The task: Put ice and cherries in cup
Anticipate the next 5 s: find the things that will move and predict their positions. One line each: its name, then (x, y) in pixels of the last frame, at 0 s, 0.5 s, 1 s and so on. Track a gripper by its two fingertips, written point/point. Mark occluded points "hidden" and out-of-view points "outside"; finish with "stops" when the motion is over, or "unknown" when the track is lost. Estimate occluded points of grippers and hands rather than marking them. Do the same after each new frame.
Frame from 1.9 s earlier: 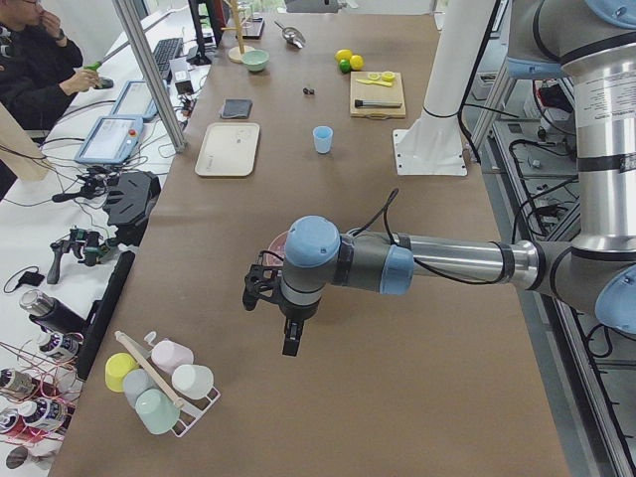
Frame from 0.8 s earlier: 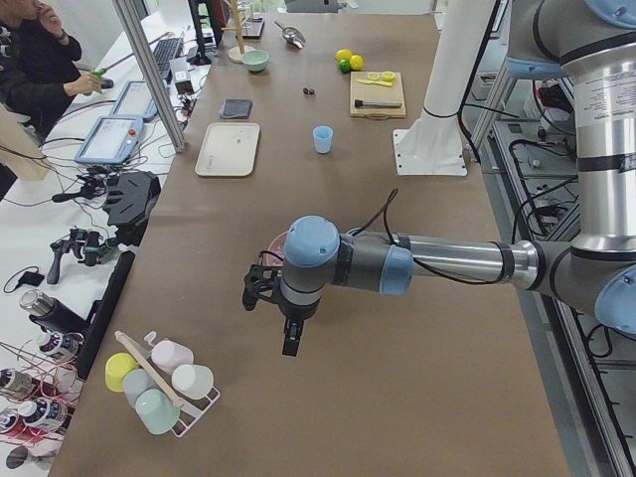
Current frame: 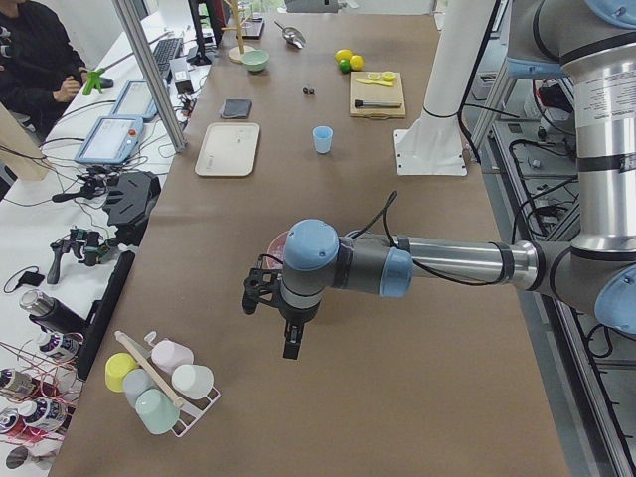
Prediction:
robot's left gripper: (289, 352)/(295, 315) (288, 353)/(295, 316) (286, 352)/(293, 315) (287, 355)/(293, 318) (282, 330)/(291, 295) (270, 278)/(284, 251) (285, 261)/(298, 237) (288, 259)/(302, 238) (289, 262)/(299, 246) (290, 263)/(300, 247) (292, 266)/(302, 250)

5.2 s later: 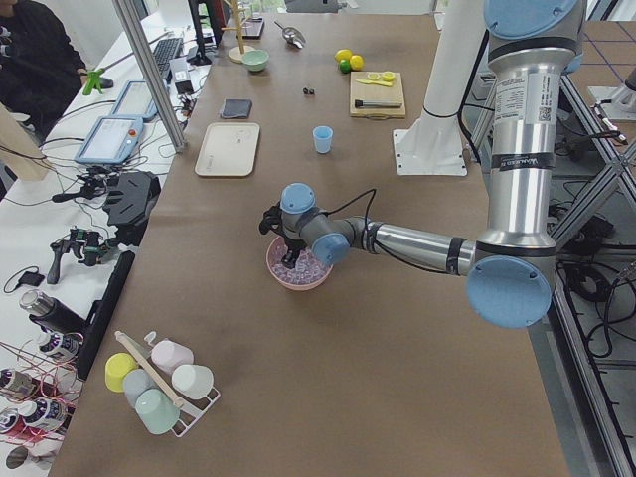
robot's left gripper: (292, 267)/(302, 251) (295, 262)/(300, 255) (296, 256)/(301, 249) (292, 241)/(296, 233) (277, 190)/(281, 183) (292, 150)/(294, 143) (313, 130)/(314, 123) (328, 129)/(329, 123) (328, 132)/(329, 126) (322, 137)/(326, 117) (306, 163)/(312, 142)

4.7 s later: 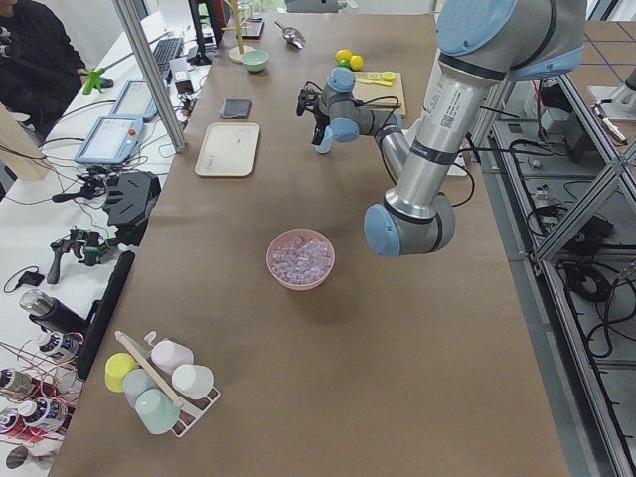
robot's left gripper: (314, 144)/(319, 124) (301, 187)/(309, 166) (299, 236)/(312, 215) (304, 257)/(309, 231) (303, 256)/(297, 229) (303, 257)/(290, 232) (313, 260)/(298, 237) (321, 255)/(304, 234) (317, 254)/(300, 235) (315, 253)/(298, 235) (319, 256)/(302, 238)

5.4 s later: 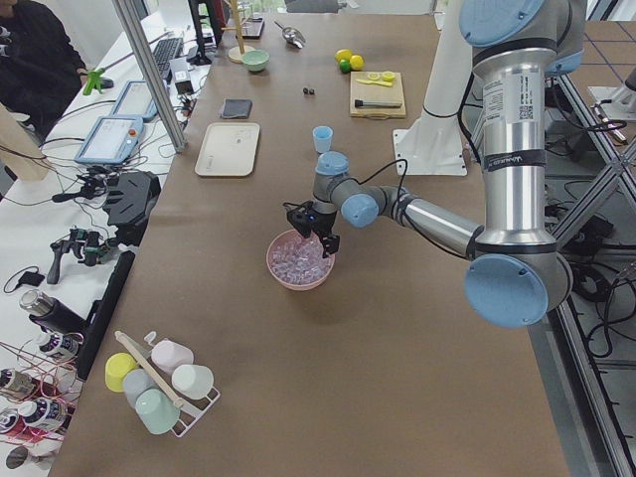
clear ice cube: (316, 245) (318, 245) (318, 243) (317, 241) (314, 238) (305, 230) (303, 187) (305, 132) hidden hidden hidden
robot's left gripper: (324, 258)/(308, 239) (327, 257)/(311, 239) (328, 254)/(313, 237) (323, 251)/(316, 242) (322, 248)/(315, 239) (311, 244)/(304, 234) (295, 193)/(293, 182) (305, 144)/(306, 134) (319, 134)/(320, 125) (323, 134)/(324, 126) (323, 132)/(325, 119)

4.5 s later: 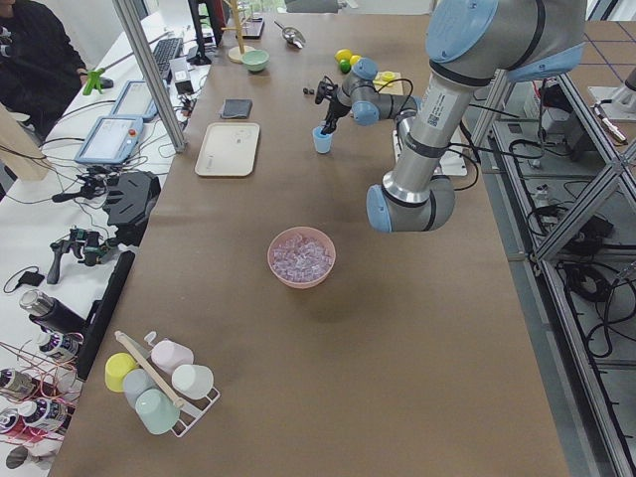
robot's left gripper: (322, 134)/(324, 126) (323, 132)/(325, 120) (319, 131)/(323, 114) (298, 133)/(302, 115) (267, 127)/(273, 108) (246, 142)/(254, 123) (225, 169)/(238, 153) (222, 187)/(236, 169) stops
robot's right gripper: (324, 4)/outside (325, 4)/outside (324, 5)/outside (315, 12)/(313, 6) (302, 30)/(300, 24) (299, 54)/(295, 47) (304, 74)/(301, 66) (307, 88)/(305, 79) (308, 94)/(306, 84) (309, 95)/(309, 89) (310, 91)/(310, 91)

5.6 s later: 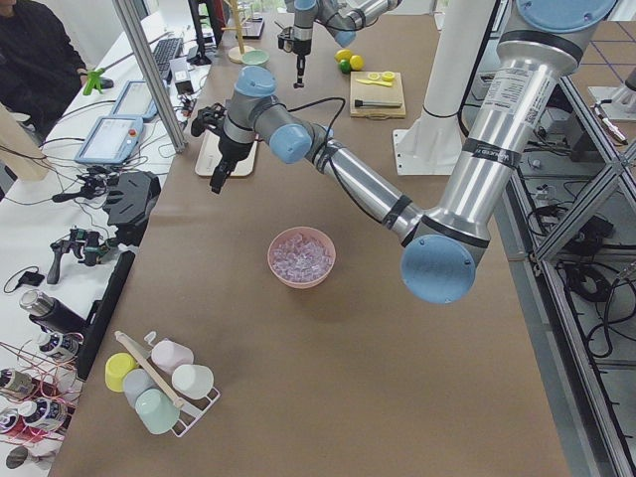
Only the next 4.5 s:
dark red cherries: (298, 85) (304, 103) (310, 117) (317, 126) hidden hidden hidden hidden hidden hidden
robot's left gripper: (216, 193)/(230, 172) (210, 221)/(227, 201) (220, 261)/(237, 236) (238, 287)/(252, 259) (240, 293)/(254, 264) (242, 296)/(256, 266) (259, 316)/(273, 284) (286, 337)/(295, 302) (291, 352)/(297, 315) (300, 367)/(303, 327)
robot's right gripper: (300, 86)/(300, 86) (300, 99)/(300, 99) (313, 116)/(313, 116) (319, 125)/(318, 124) (321, 128)/(321, 127) (326, 128)/(324, 122) (307, 84)/(306, 73) (293, 32)/(291, 21) (306, 17)/(304, 9) (321, 8)/(320, 1)

